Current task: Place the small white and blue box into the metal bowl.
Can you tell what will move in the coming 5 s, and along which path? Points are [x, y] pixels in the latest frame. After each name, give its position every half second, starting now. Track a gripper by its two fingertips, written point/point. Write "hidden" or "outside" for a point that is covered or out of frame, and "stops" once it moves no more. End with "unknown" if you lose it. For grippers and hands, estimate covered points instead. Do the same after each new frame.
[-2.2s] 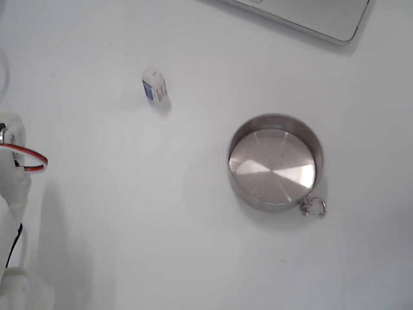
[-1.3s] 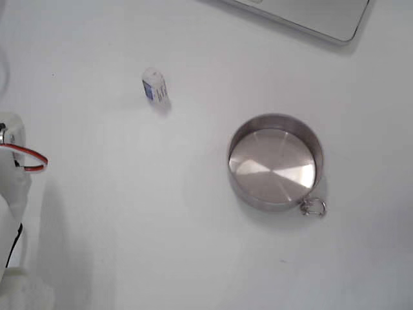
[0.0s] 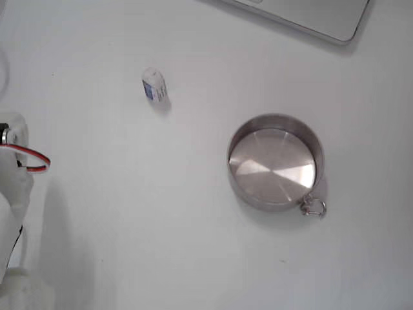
white robot gripper: [14, 116]/[17, 115] [36, 69]/[40, 68] [74, 30]/[78, 30] [107, 55]/[113, 57] [121, 76]/[149, 83] [124, 101]/[170, 113] [128, 104]/[176, 118] [131, 90]/[178, 104] [131, 79]/[178, 92] [133, 74]/[180, 87] [136, 70]/[182, 83]

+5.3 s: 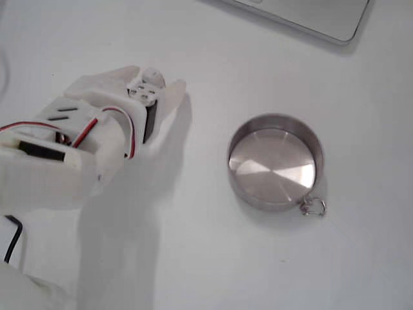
small white and blue box: [154, 85] [154, 85] [154, 85] [153, 88] [160, 83] [191, 83] [256, 123] [273, 149] [257, 157] stops
white robot gripper: [138, 67]/[184, 81] [144, 68]/[180, 80] [150, 68]/[176, 79] [153, 71]/[172, 78] [164, 64]/[179, 70] [200, 59]/[215, 68] [273, 100]/[286, 111] [292, 125]/[307, 139] [263, 123]/[284, 144] [177, 76]/[184, 80] [53, 37]/[59, 38]

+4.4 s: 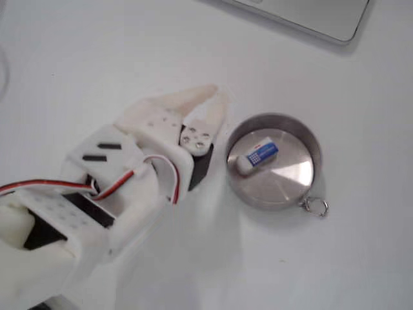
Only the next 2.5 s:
white robot gripper: [217, 87]/[225, 92] [66, 44]/[73, 46] [16, 16]/[22, 16] outside [12, 119]/[15, 118] [12, 120]/[15, 119]

